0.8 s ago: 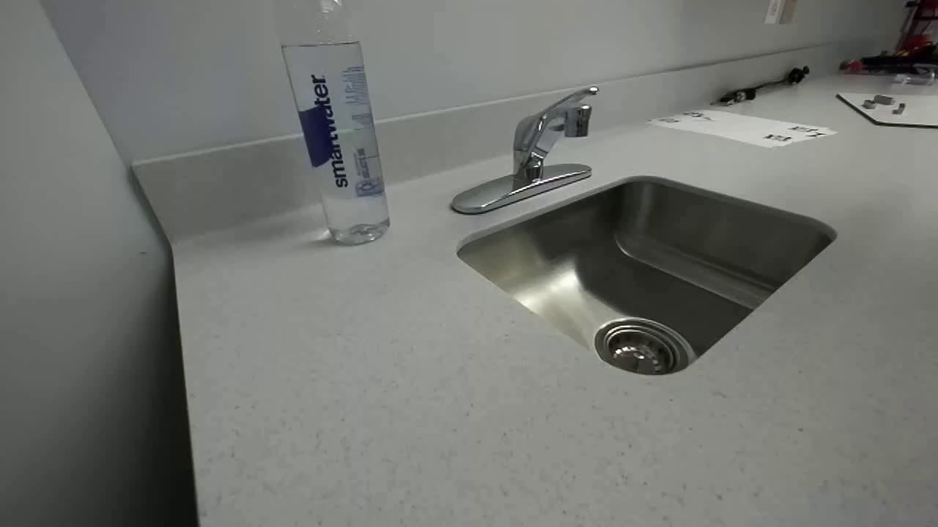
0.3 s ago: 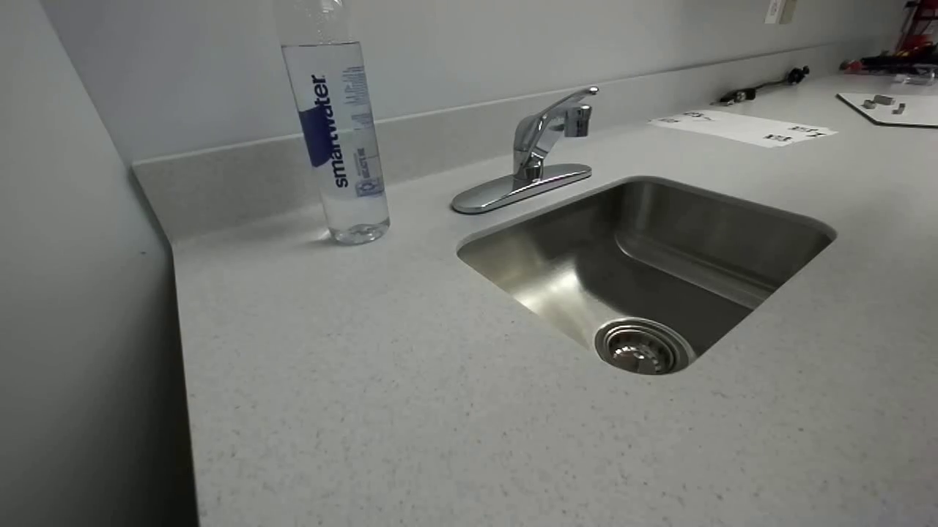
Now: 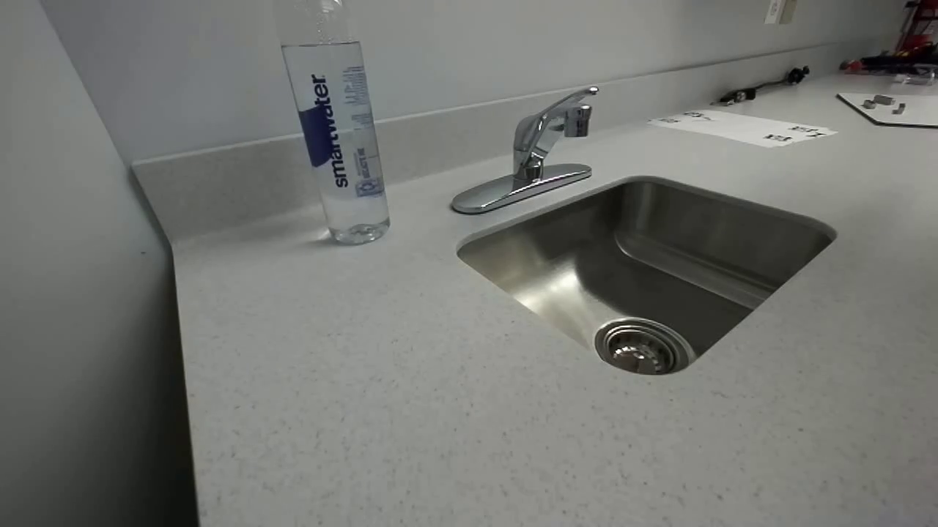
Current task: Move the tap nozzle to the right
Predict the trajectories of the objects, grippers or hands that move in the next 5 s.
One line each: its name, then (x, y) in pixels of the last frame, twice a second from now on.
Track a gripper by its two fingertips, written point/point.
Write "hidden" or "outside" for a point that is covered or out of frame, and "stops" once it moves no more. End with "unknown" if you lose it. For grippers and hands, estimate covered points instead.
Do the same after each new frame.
black robot gripper: outside outside outside outside outside outside (691, 39)/(748, 42) (601, 61)/(674, 69) (544, 79)/(625, 92) (532, 103)/(615, 114) (558, 128)/(636, 133)

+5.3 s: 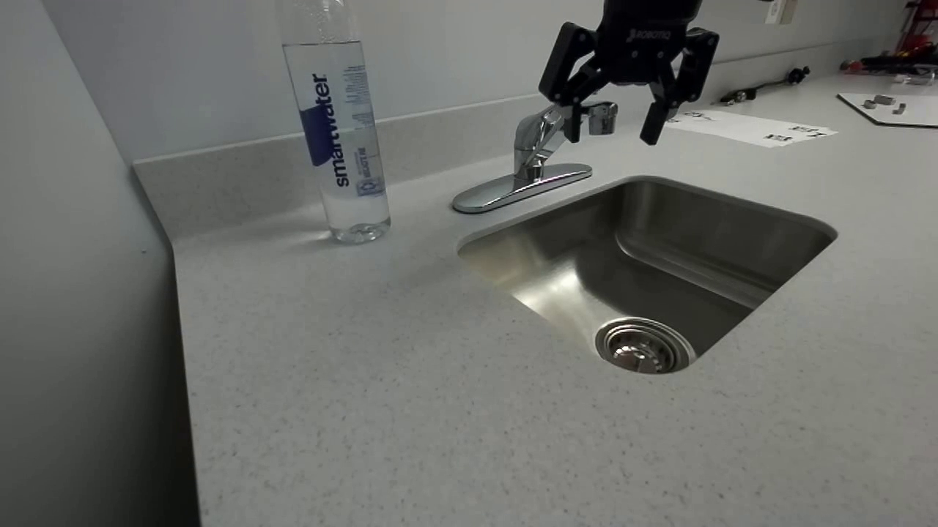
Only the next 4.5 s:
chrome tap nozzle: (573, 129) (615, 119) stops
black robot gripper: (572, 141)/(648, 143) (643, 139)/(714, 133) (708, 132)/(778, 117) outside outside outside outside outside outside outside

